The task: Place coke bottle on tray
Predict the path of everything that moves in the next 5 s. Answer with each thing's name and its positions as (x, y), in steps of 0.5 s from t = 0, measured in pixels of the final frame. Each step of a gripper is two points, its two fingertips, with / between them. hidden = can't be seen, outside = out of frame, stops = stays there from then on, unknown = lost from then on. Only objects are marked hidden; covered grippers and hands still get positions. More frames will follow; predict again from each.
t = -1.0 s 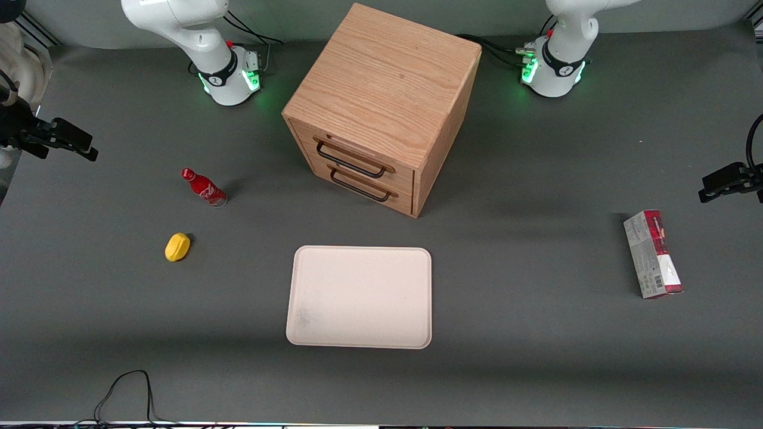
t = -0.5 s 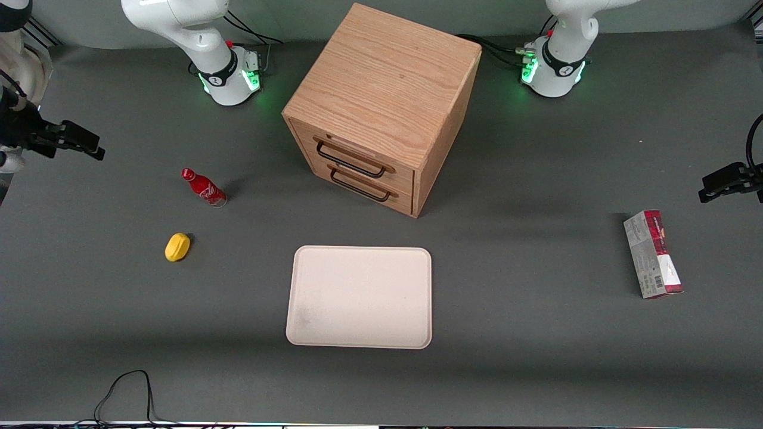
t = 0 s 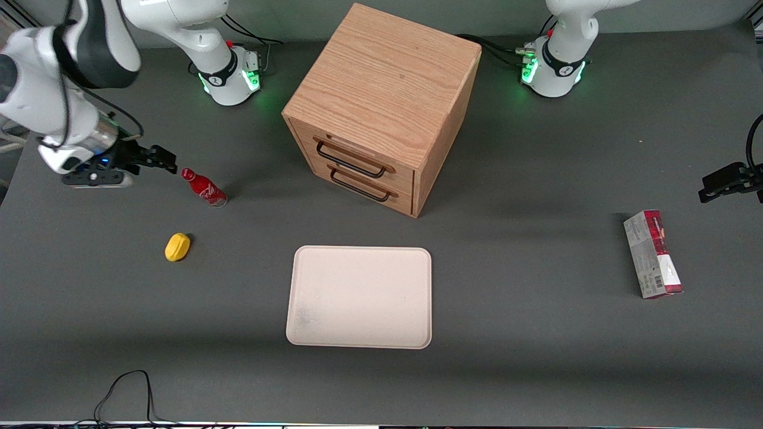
red coke bottle: (205, 188) (205, 188) (203, 192) (201, 195) (189, 208) (182, 237) (236, 259) (293, 296) (300, 311) stops
gripper: (139, 172)/(174, 171) (173, 178)/(204, 175) (184, 181)/(204, 180) (188, 183)/(199, 182) (169, 200)/(181, 200) (155, 229)/(169, 229) (205, 251)/(220, 252) (273, 290)/(287, 292) (281, 306)/(294, 307) (267, 312)/(303, 316) (202, 282)/(243, 282)

